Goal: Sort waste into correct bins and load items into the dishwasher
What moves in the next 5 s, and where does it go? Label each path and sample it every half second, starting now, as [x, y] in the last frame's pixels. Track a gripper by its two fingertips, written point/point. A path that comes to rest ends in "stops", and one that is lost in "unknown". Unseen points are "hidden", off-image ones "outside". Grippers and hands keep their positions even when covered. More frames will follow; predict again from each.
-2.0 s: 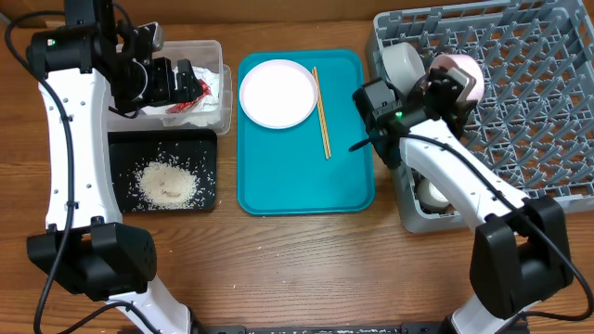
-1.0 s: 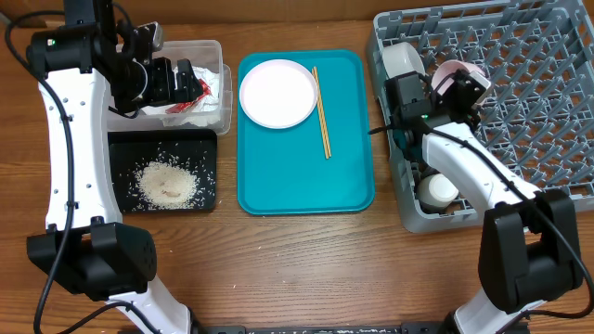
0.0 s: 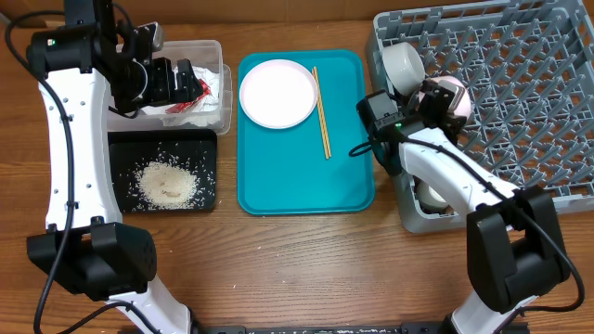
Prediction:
small pink bowl: [445, 100] [426, 118] [419, 132] stops
pale pink plate: [278, 94] [278, 94] [278, 94] [278, 94] [278, 94] [275, 102] [271, 112] [299, 95] [404, 19] [427, 30] [450, 41]
robot's right gripper: [464, 123]/[464, 123] [432, 130]/[453, 138] [389, 120]/[420, 126] [304, 97]/[326, 100] [298, 110]/[311, 117] [302, 118]/[311, 124] [309, 132]/[310, 132] [324, 89]/[324, 89] [511, 22]/[512, 22] [519, 30]/[519, 30] [494, 45]/[494, 45]

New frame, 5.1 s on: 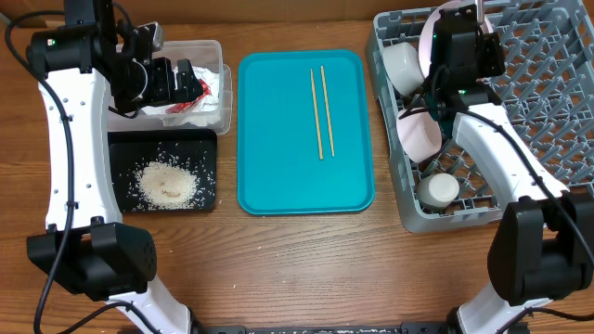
pale pink plate: [455, 43] [475, 32] [467, 65] [467, 71] [467, 78] [467, 83] stops
robot's right gripper: [495, 40]/[496, 39] [500, 41]/[500, 41] [475, 46]/[503, 43] [458, 51]/[489, 49] [361, 49]/[394, 49] [285, 130]/[328, 122] [272, 148]/[309, 145] [293, 110]/[323, 108] [305, 134]/[316, 133] [307, 133]/[321, 133] [316, 138]/[326, 137]

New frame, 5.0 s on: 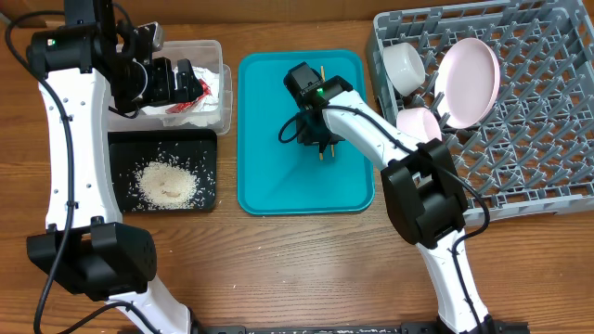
wooden chopstick: [316, 114] [321, 113] [317, 96] hidden hidden [468, 161] stops
wooden chopstick: [328, 111] [342, 111] [358, 113] stops
robot's right gripper: [316, 138]/[326, 137] [324, 155]/[324, 155] [321, 119]/[321, 119] [484, 31]/[485, 31] [487, 97]/[487, 97] [478, 188]/[478, 188] [459, 195]/[506, 184] [424, 133]/[477, 130] [338, 79]/[376, 79] [330, 111]/[367, 106] [330, 125]/[363, 119]

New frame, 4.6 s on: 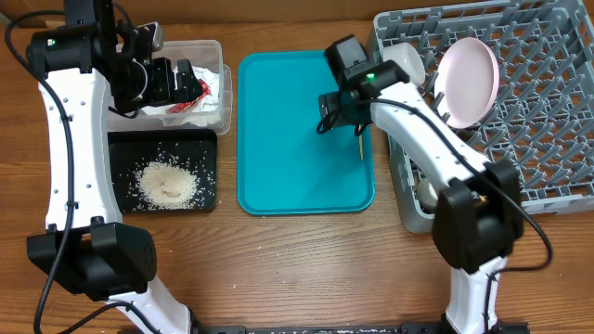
wooden chopstick: [358, 113] [358, 113] [359, 113] [360, 113] [351, 101] [353, 65] [430, 57] [469, 124] [469, 142] [461, 146] [454, 150]
robot's right gripper: [330, 117]/[366, 112] [330, 126]/[362, 120] [335, 131]/[366, 126] [343, 134]/[366, 132] [351, 142]/[352, 142] [363, 99]/[363, 99] [445, 95]/[445, 95] [473, 153]/[474, 153] [471, 159]/[484, 160] [454, 140]/[473, 143] [444, 108]/[501, 115]

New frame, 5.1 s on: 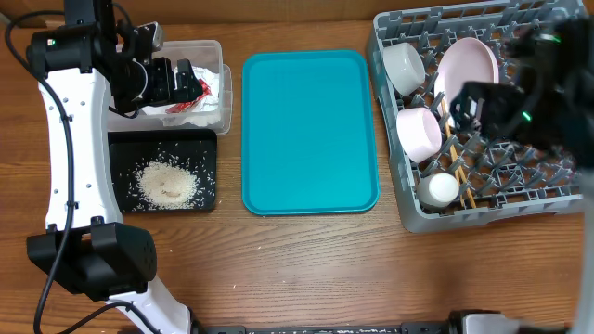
robot's left gripper: [157, 100]/[201, 91] [157, 100]/[201, 91] [157, 100]/[201, 91] [157, 100]/[201, 91] [157, 100]/[201, 91] [157, 100]/[201, 91] [157, 100]/[201, 91] [157, 100]/[201, 91] [157, 100]/[201, 91] [155, 100]/[199, 91] [159, 72]/[211, 78]
robot's right gripper: [451, 110]/[511, 116] [468, 127]/[530, 138] [477, 109]/[541, 120] [479, 135]/[540, 142] [433, 174]/[481, 168] [425, 183]/[471, 177] [426, 185]/[473, 178] [422, 190]/[467, 186] stops

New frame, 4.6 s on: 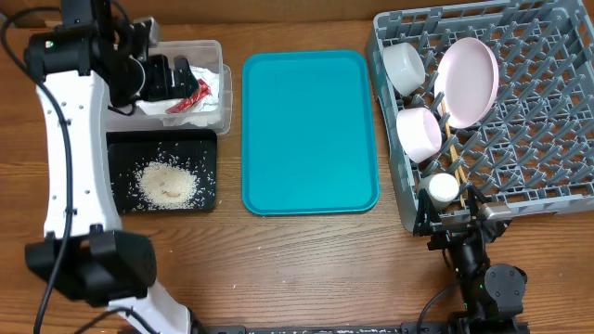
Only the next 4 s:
robot's left gripper: [151, 93]/[196, 85] [163, 89]/[214, 97] [177, 164]/[227, 177] [177, 190]/[227, 199] stops

